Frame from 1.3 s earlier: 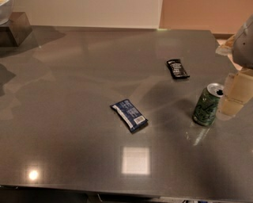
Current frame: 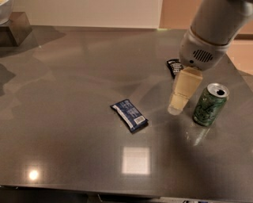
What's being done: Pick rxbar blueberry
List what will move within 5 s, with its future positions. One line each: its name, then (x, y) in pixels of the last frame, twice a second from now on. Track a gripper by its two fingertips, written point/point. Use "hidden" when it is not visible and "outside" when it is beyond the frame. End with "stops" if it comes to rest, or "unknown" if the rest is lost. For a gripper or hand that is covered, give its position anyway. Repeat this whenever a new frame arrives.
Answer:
blue rxbar blueberry bar: (129, 115) (129, 115) (129, 115) (129, 115) (129, 115) (129, 115) (130, 113) (129, 112) (131, 107) (133, 94) (132, 79)
robot gripper: (174, 112)/(184, 67) (154, 121)/(165, 77) (134, 129)/(145, 87) (127, 134)/(139, 97) (123, 137)/(136, 102) (125, 134)/(137, 103) (129, 127)/(138, 105) (133, 122)/(138, 108) (135, 115)/(140, 105) (136, 103)/(141, 93) (136, 88)/(142, 79)

